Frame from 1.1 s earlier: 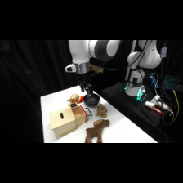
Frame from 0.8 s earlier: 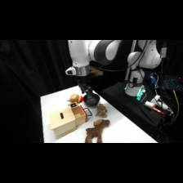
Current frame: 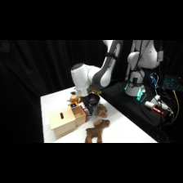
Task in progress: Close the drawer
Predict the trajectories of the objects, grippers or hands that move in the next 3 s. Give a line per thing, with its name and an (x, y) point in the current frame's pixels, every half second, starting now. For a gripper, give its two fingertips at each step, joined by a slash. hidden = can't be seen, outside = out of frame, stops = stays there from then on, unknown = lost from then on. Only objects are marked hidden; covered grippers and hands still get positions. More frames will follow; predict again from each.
wooden drawer with red front and black handle: (77, 116) (77, 116) (75, 117) (71, 119) (67, 121) (64, 122) (64, 122)
gripper: (86, 106)/(91, 113) (85, 111)/(90, 118) (84, 112)/(88, 119) (79, 112)/(84, 120) (75, 116)/(80, 124) (72, 117)/(77, 126) (74, 113)/(80, 121)

